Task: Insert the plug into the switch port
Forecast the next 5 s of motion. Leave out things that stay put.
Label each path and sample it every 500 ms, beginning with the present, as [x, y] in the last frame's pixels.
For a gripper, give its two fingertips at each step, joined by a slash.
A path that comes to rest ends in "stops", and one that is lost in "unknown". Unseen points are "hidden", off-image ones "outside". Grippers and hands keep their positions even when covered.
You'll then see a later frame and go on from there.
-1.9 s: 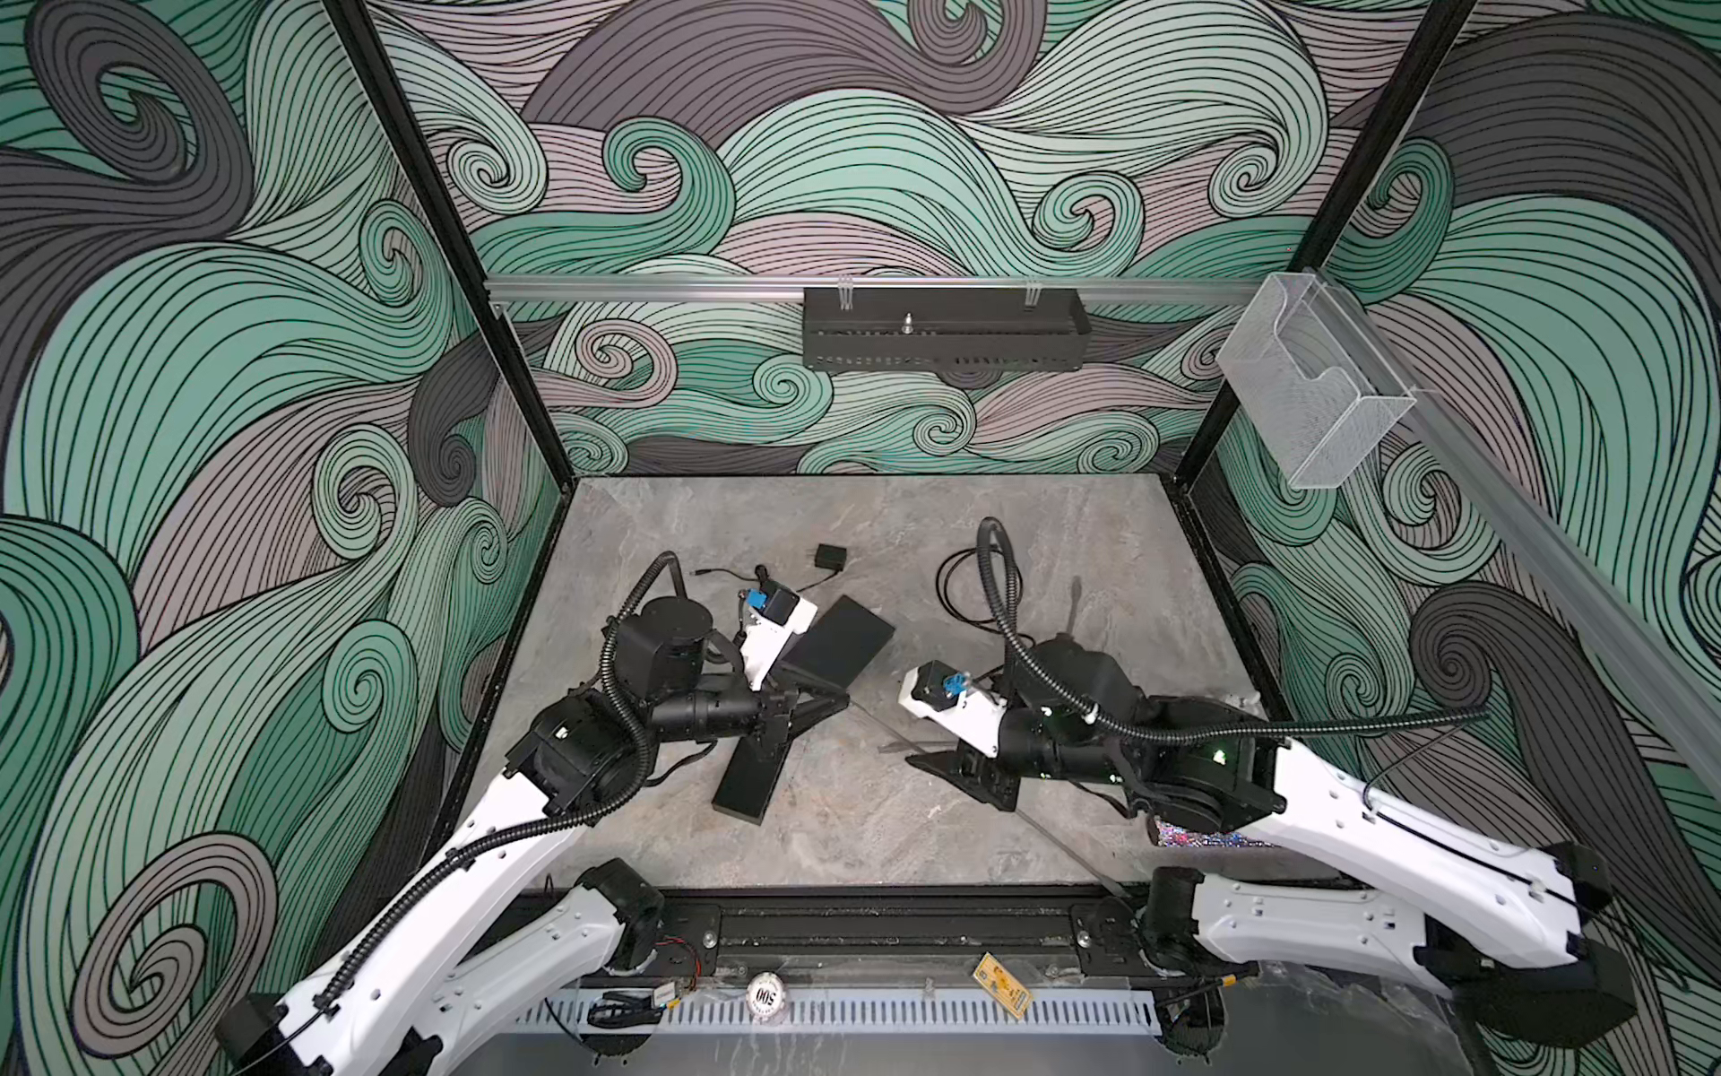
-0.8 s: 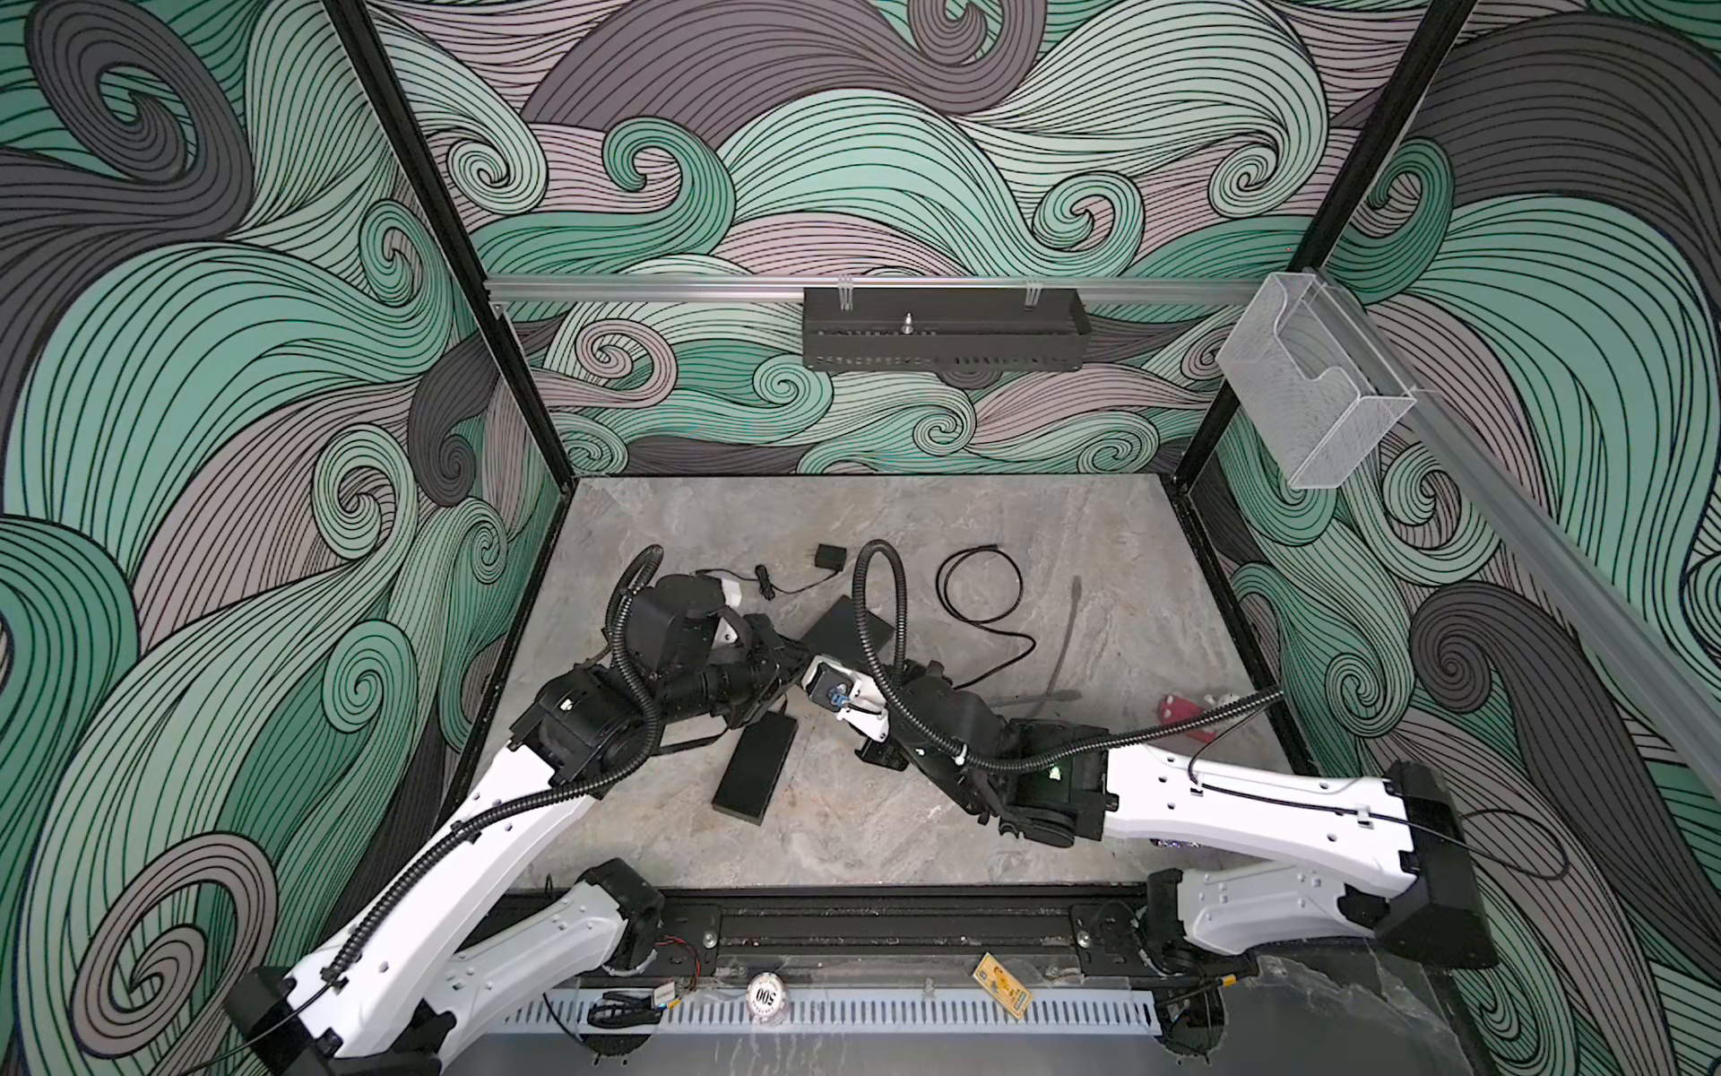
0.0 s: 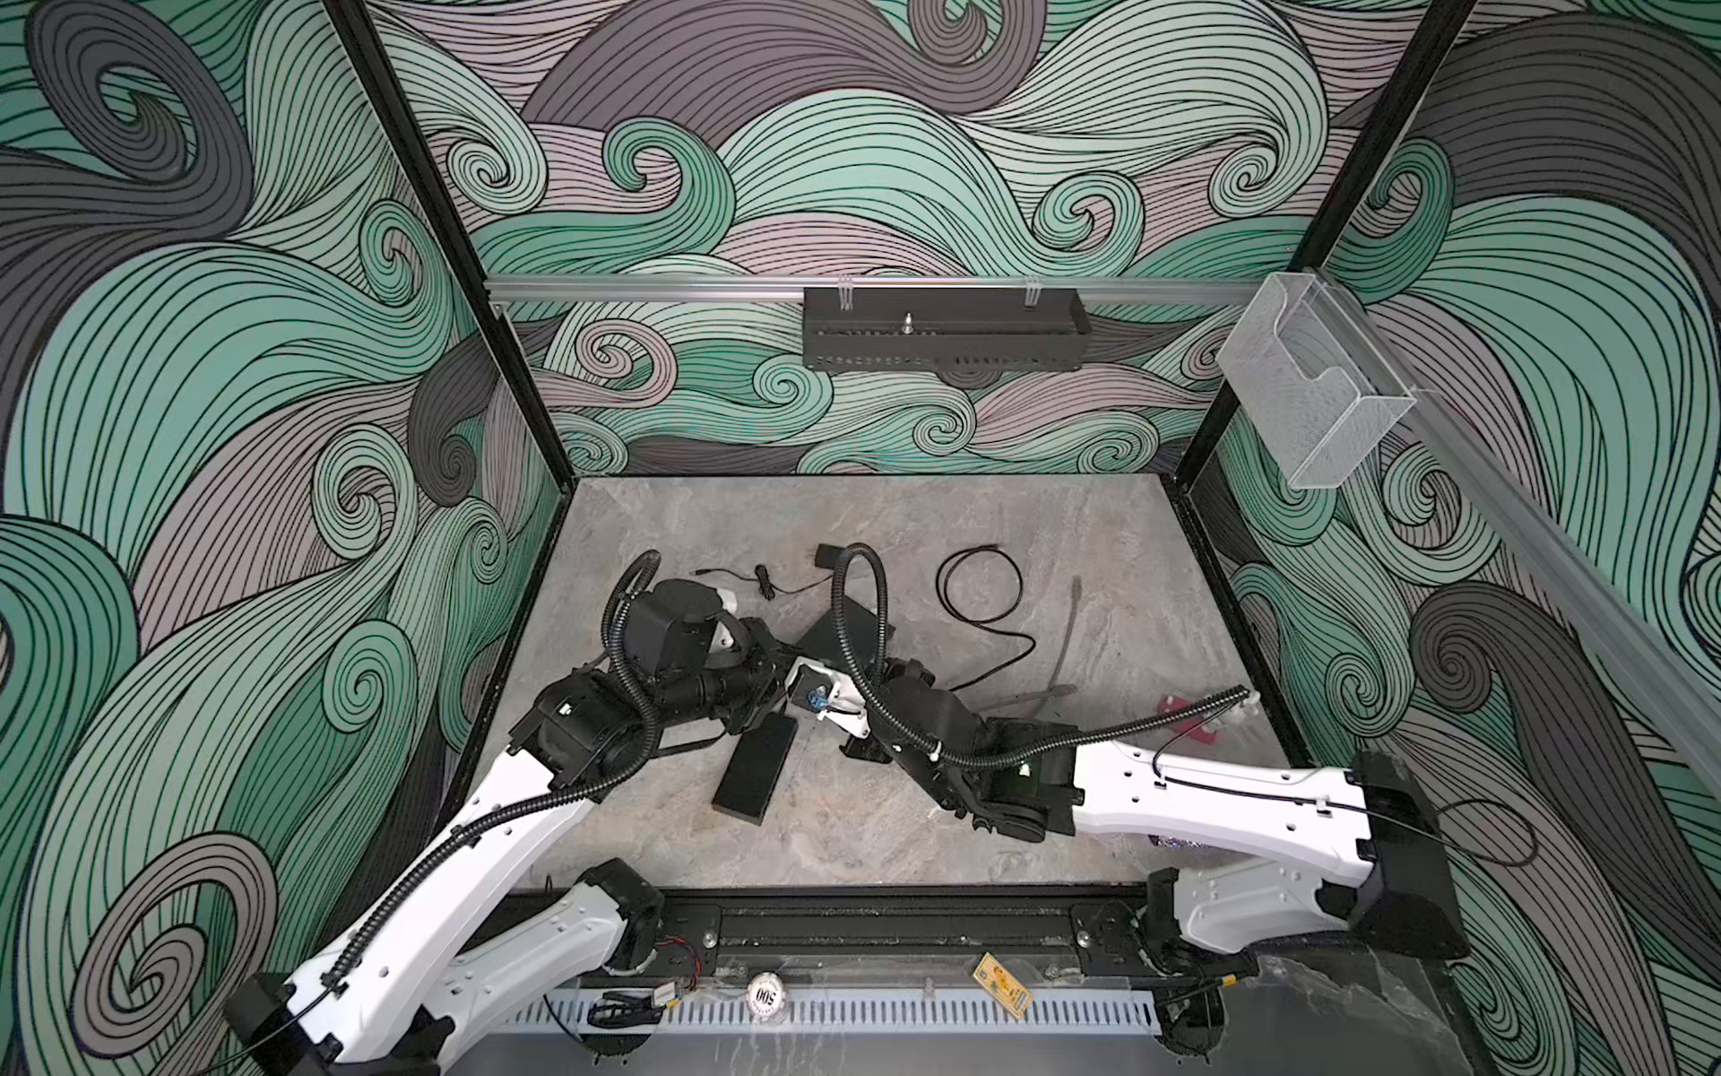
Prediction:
grey ethernet cable with plug: [1022, 732] [1022, 732] [1026, 746] [1043, 779] [1056, 794] [1057, 796] [1057, 796] [1057, 796] [1057, 795] [1042, 773] [1029, 755]
robot's left gripper: [811, 664]/[814, 660] [812, 659]/[814, 655] [763, 641]/[816, 630] [819, 709]/[828, 764] [874, 763]/[866, 815] [877, 771]/[875, 793] [876, 785]/[875, 790] [876, 767]/[872, 804] [876, 778]/[874, 794] [872, 762]/[872, 770] [878, 751]/[879, 759]
robot's right gripper: [834, 675]/[844, 656] [837, 665]/[841, 657] [861, 701]/[864, 694] [908, 794]/[909, 786] [901, 817]/[901, 810] [901, 816]/[901, 809] [899, 813]/[899, 805] [893, 812]/[894, 805] [891, 807]/[891, 800] [902, 797]/[906, 763] [895, 779]/[901, 741]

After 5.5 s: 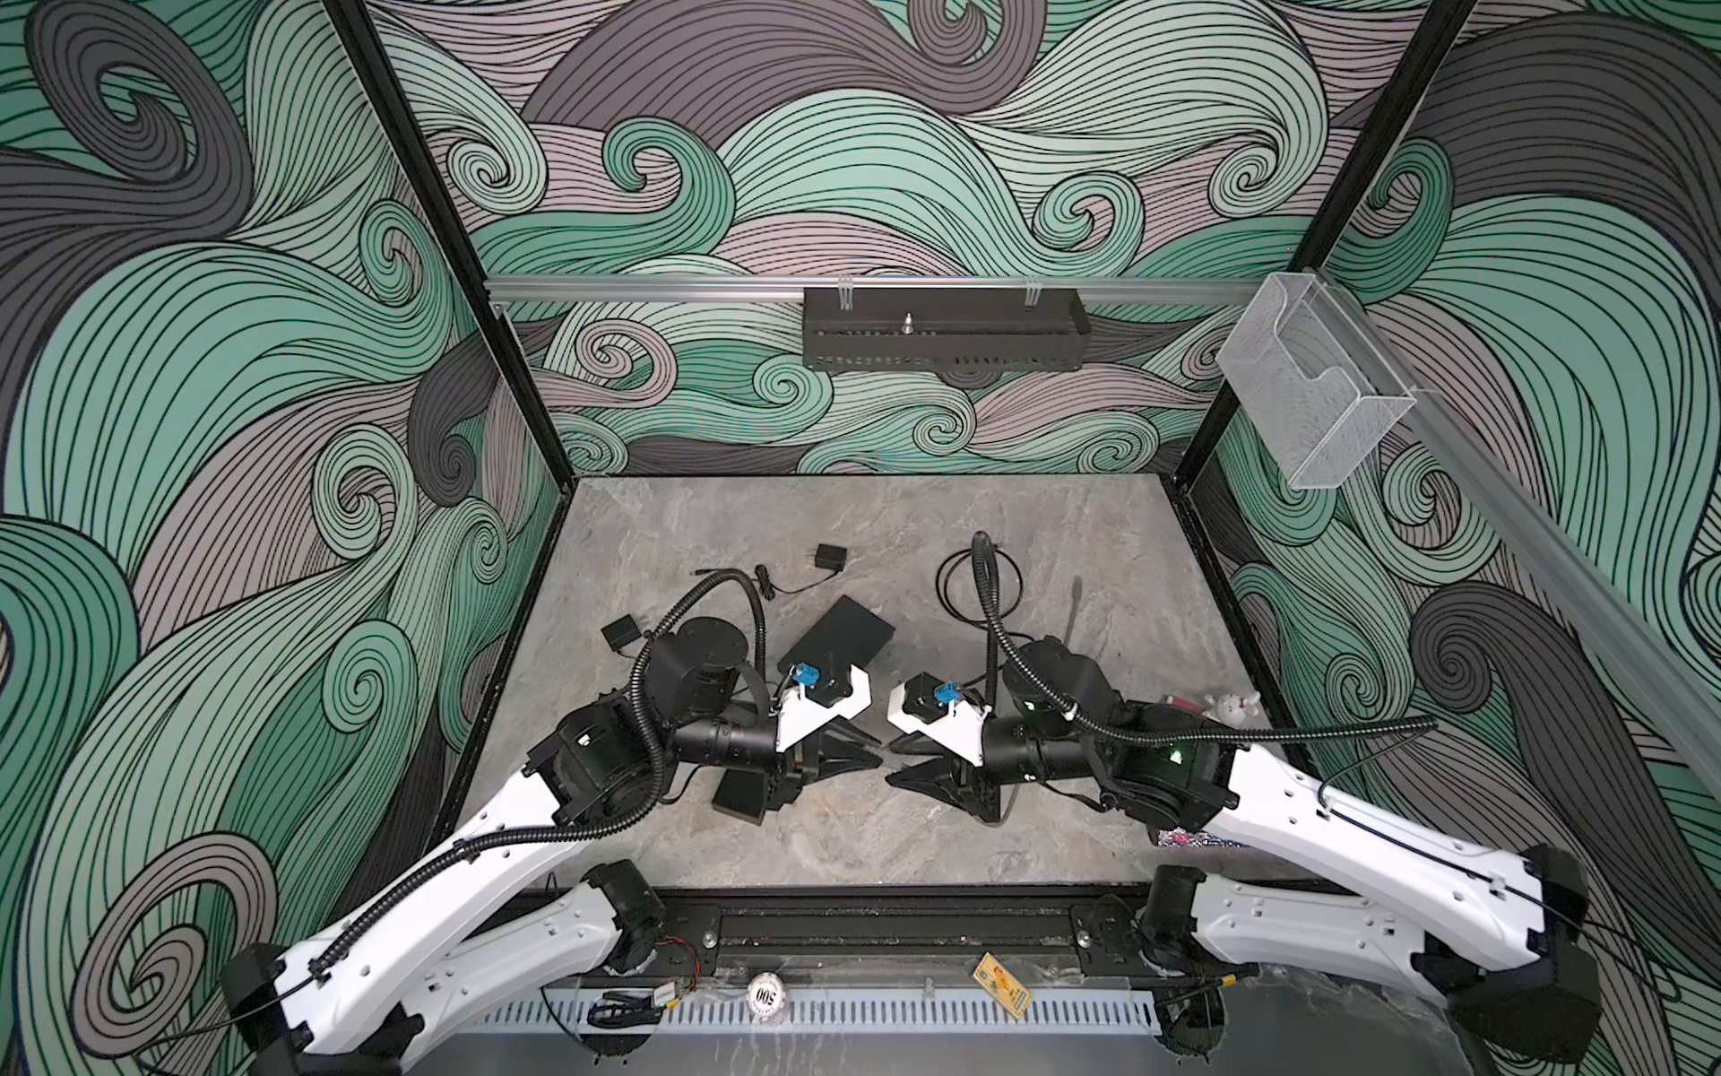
robot's left gripper: [878, 750]/[879, 758] [877, 750]/[878, 757] [820, 663]/[864, 720] [704, 727]/[759, 698] [712, 739]/[747, 718] [725, 745]/[746, 733] [718, 755]/[737, 743] stops
robot's right gripper: [887, 780]/[891, 751] [888, 774]/[890, 755] [890, 751]/[891, 743] [855, 761]/[858, 756] [836, 788]/[838, 782] [808, 816]/[810, 810] stops

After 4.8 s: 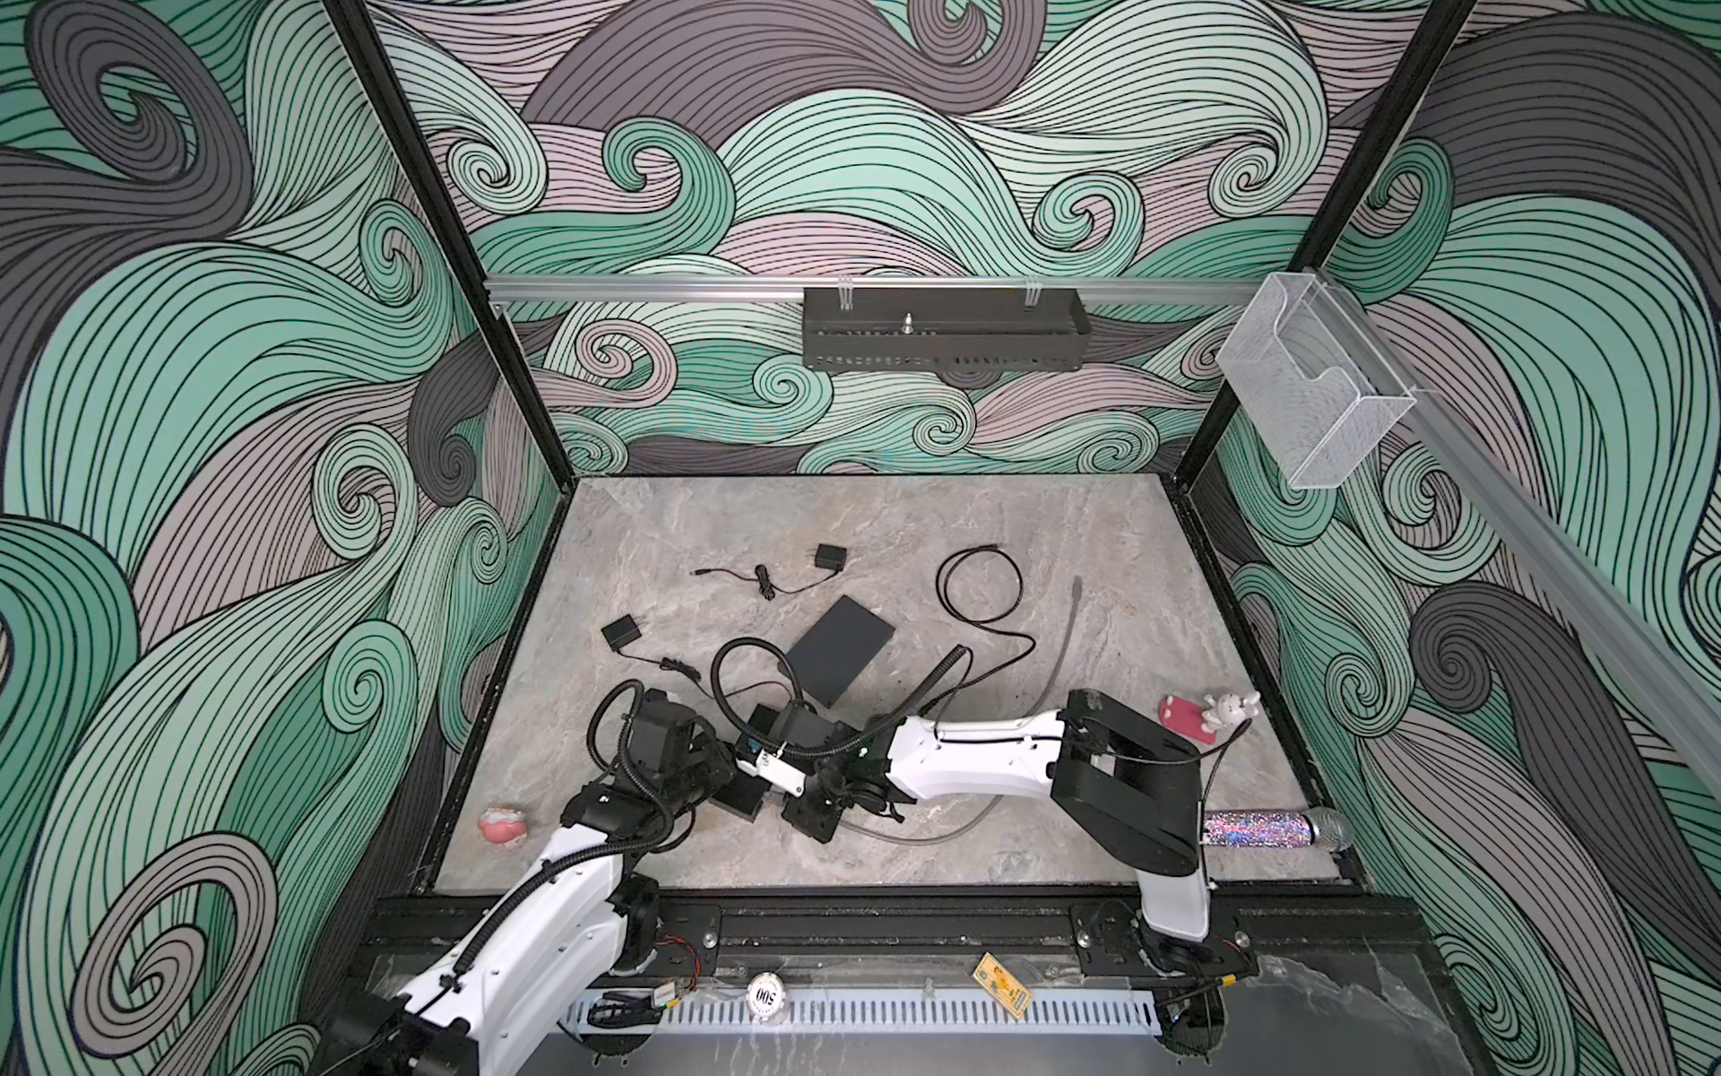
small black network switch: [750, 761] [755, 760] [759, 759] [763, 758] [768, 749] [776, 738] [785, 738] [790, 747] stops
robot's left gripper: [723, 763]/[735, 754] [733, 766]/[744, 757] [736, 770]/[746, 761] [746, 763]/[757, 755] [742, 774]/[762, 759] [749, 769]/[768, 756] [757, 758]/[788, 744] [765, 762]/[795, 748] [767, 764]/[797, 752] [743, 769]/[782, 752] [770, 755]/[796, 745]
robot's right gripper: [793, 810]/[796, 804] [802, 804]/[805, 799] [804, 806]/[806, 801] [810, 804]/[812, 799] [814, 790]/[816, 784] [817, 779]/[819, 773] [823, 781]/[825, 775] [831, 792]/[832, 786] stops

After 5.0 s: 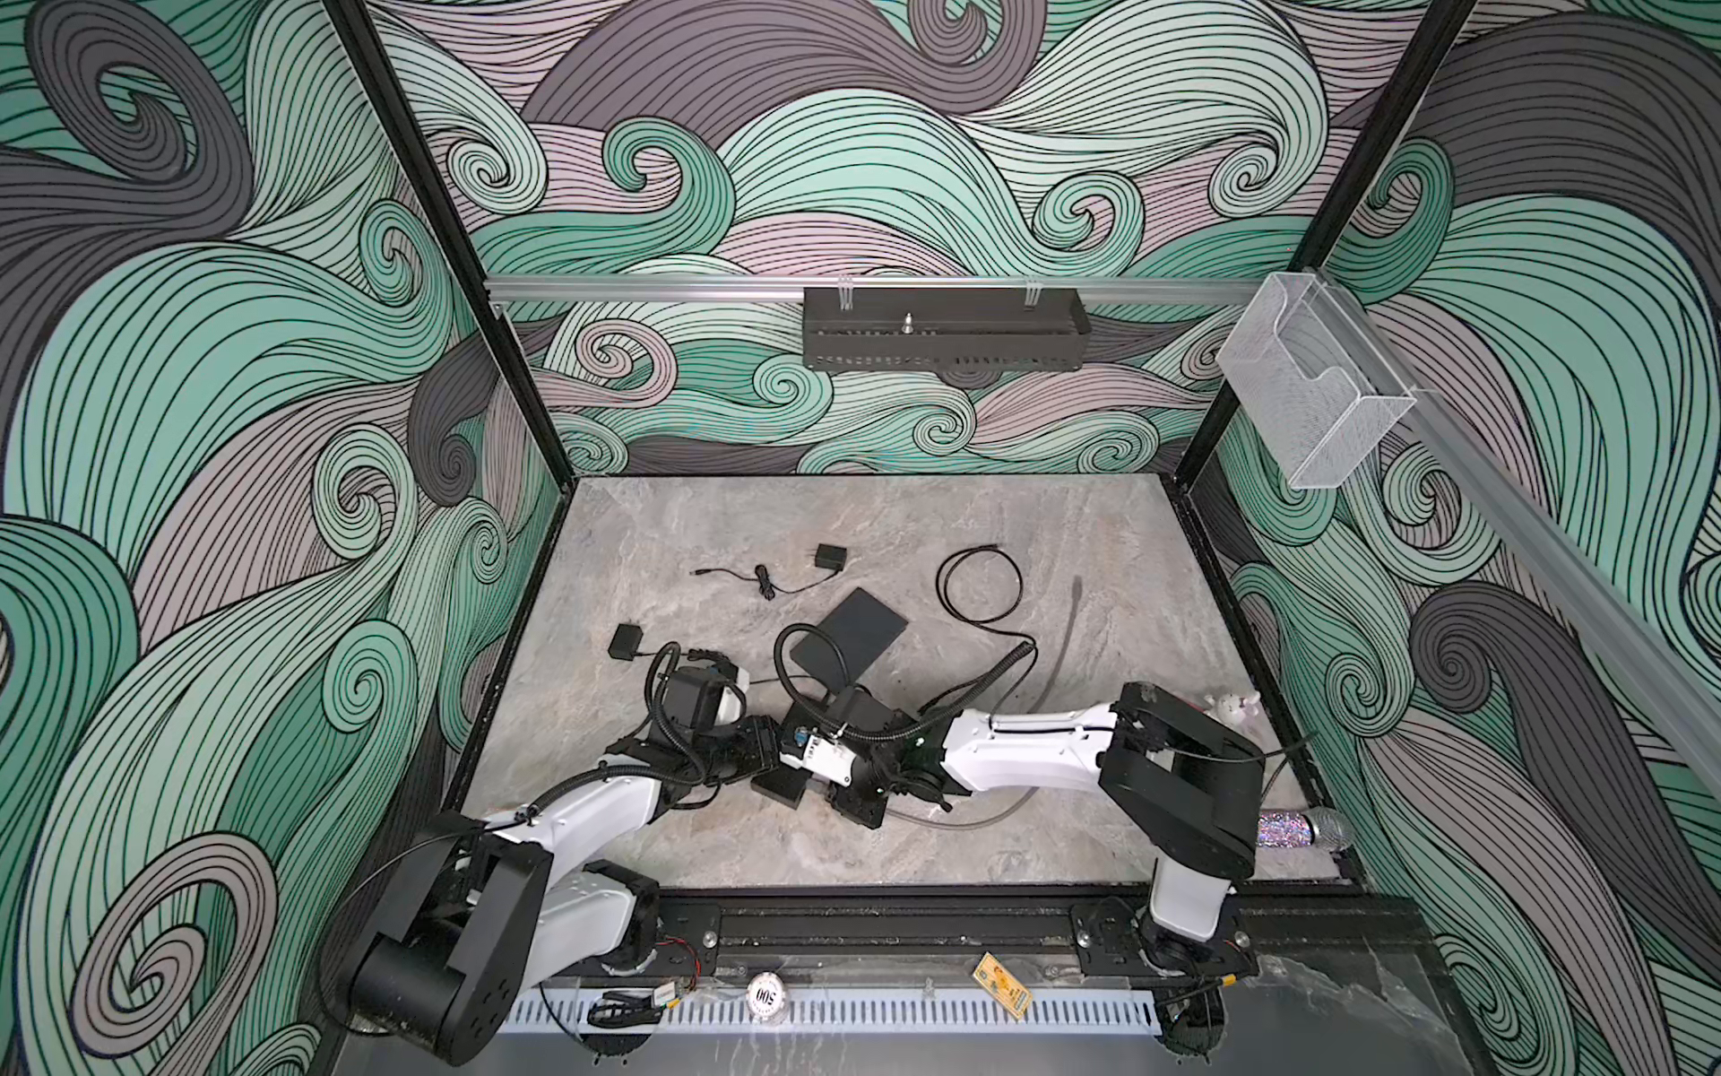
robot's right gripper: [830, 799]/[832, 793] [837, 793]/[839, 787] [831, 791]/[833, 786] [825, 773]/[827, 768] [821, 777]/[823, 772] [824, 772]/[826, 767] [826, 774]/[828, 769] [825, 784]/[835, 765] [860, 797]/[879, 760] [867, 786]/[895, 742] [849, 791]/[870, 752]

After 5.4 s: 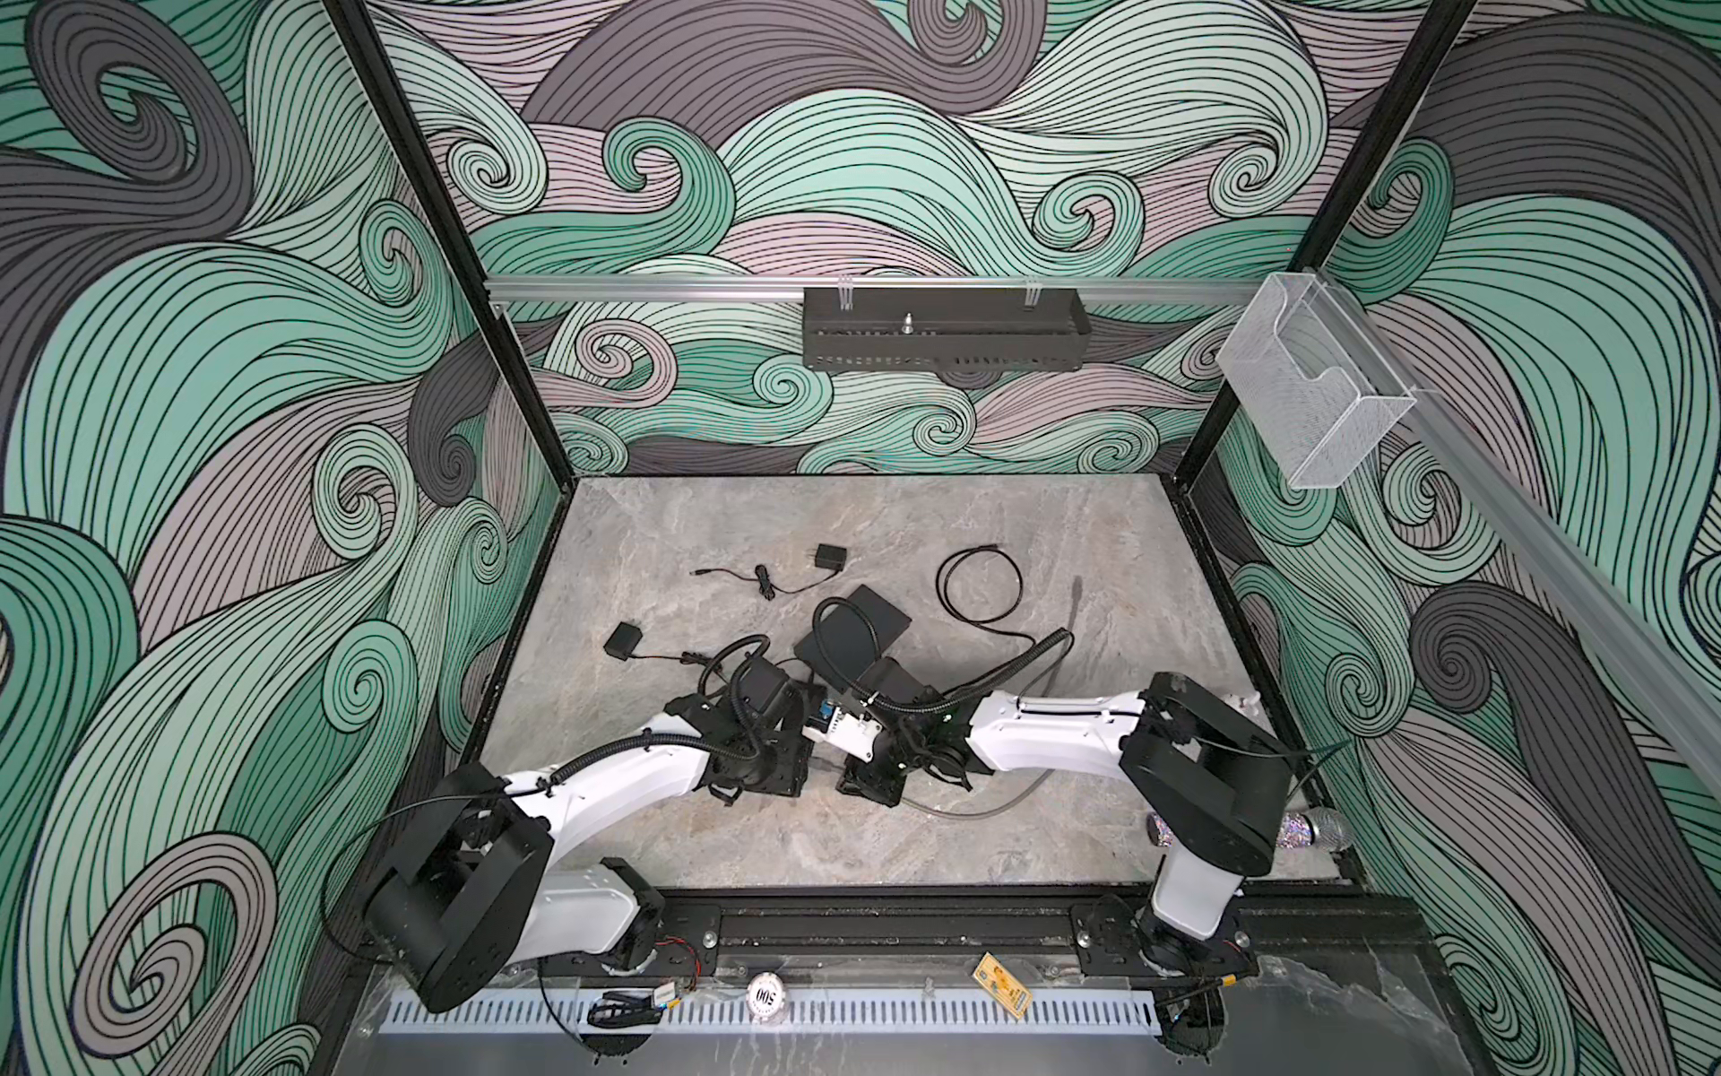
robot's right gripper: [841, 789]/[849, 766] [832, 775]/[835, 768] [828, 772]/[829, 768] [829, 786]/[835, 768] [856, 745]/[862, 734] [877, 695]/[923, 646] [897, 771]/[935, 708] [863, 765]/[893, 708] [847, 787]/[858, 753] [835, 785]/[840, 766] [837, 772]/[839, 766]

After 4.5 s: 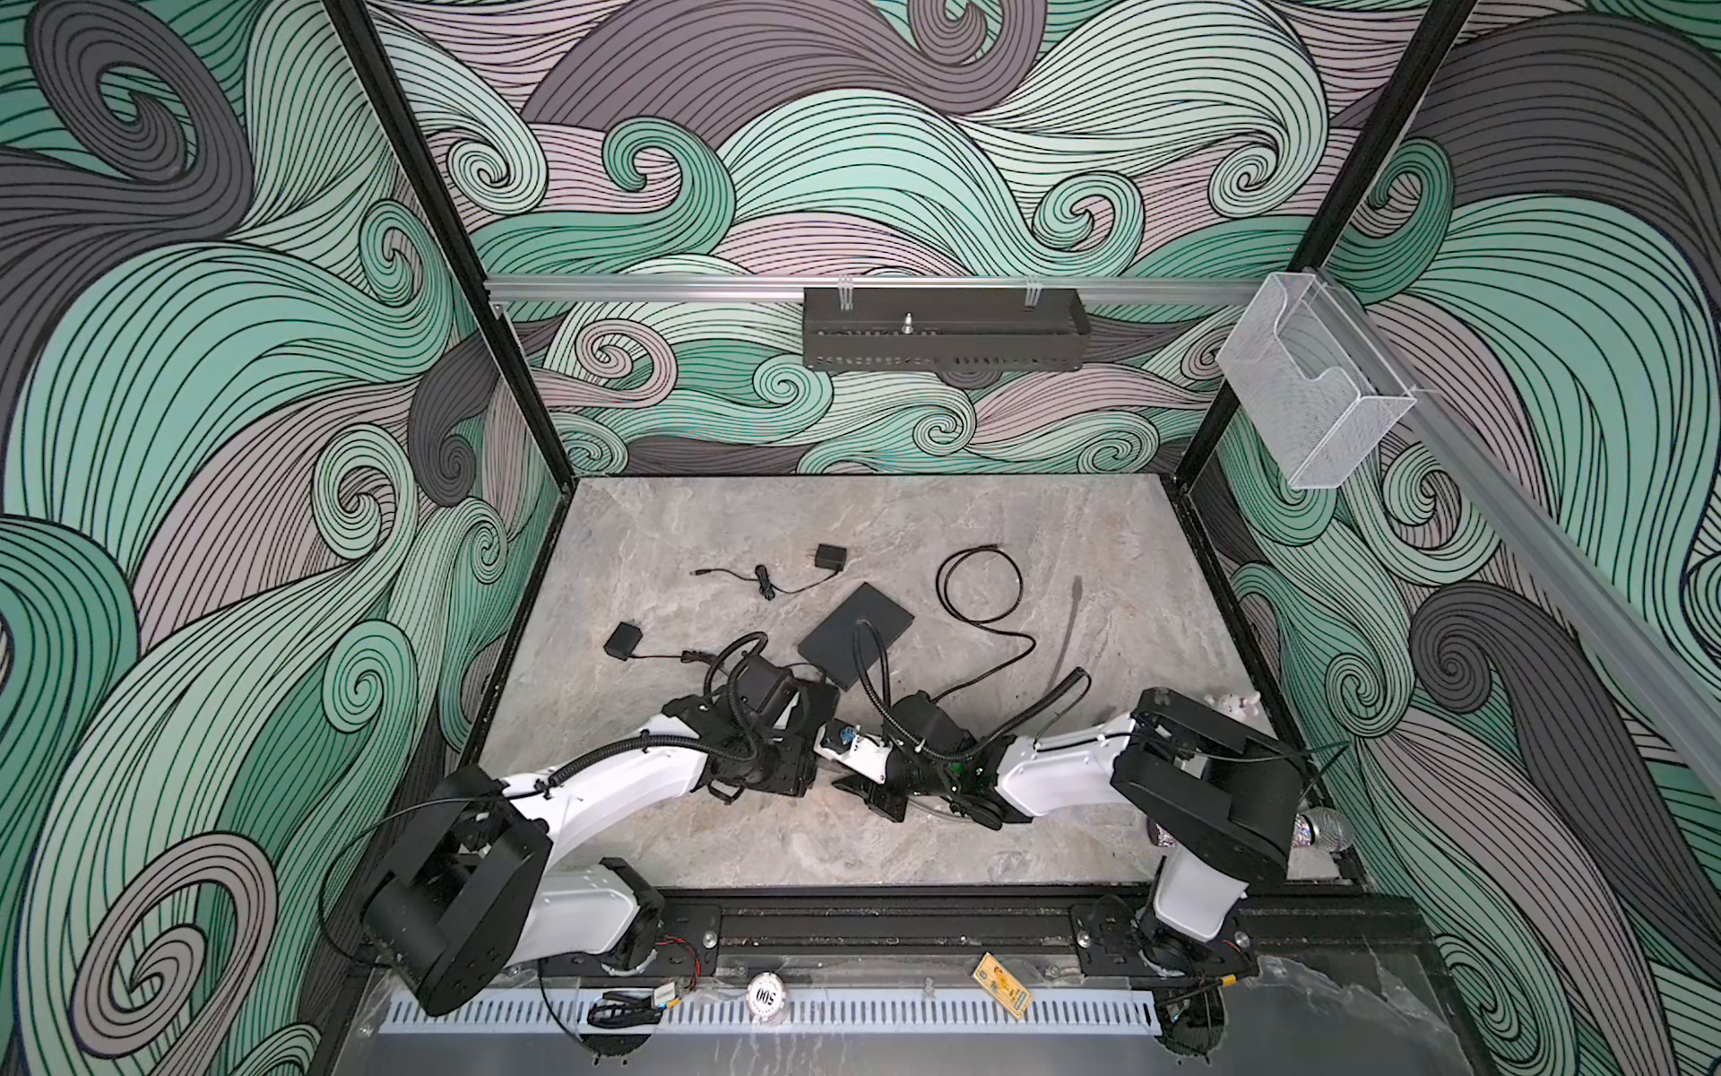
small black network switch: [796, 737] [797, 736] [799, 734] [793, 732] [785, 729] [790, 739] [795, 748] [781, 748] [772, 752] [761, 753] [751, 763]
robot's left gripper: [769, 771]/[811, 777] [774, 771]/[815, 778] [775, 771]/[815, 778] [770, 769]/[811, 774] [761, 761]/[803, 768] [759, 770]/[801, 779] [765, 770]/[807, 779] [740, 779]/[784, 785] [739, 781]/[783, 786] [701, 772]/[772, 772] [690, 742]/[760, 731]
robot's right gripper: [835, 785]/[840, 766] [837, 772]/[839, 766] [836, 769]/[837, 762] [828, 764]/[830, 758] [817, 758]/[819, 752] [822, 775]/[824, 768] [834, 778]/[836, 772] [808, 785]/[810, 779] [808, 787]/[810, 781] [791, 790]/[793, 784] [815, 817]/[819, 806]

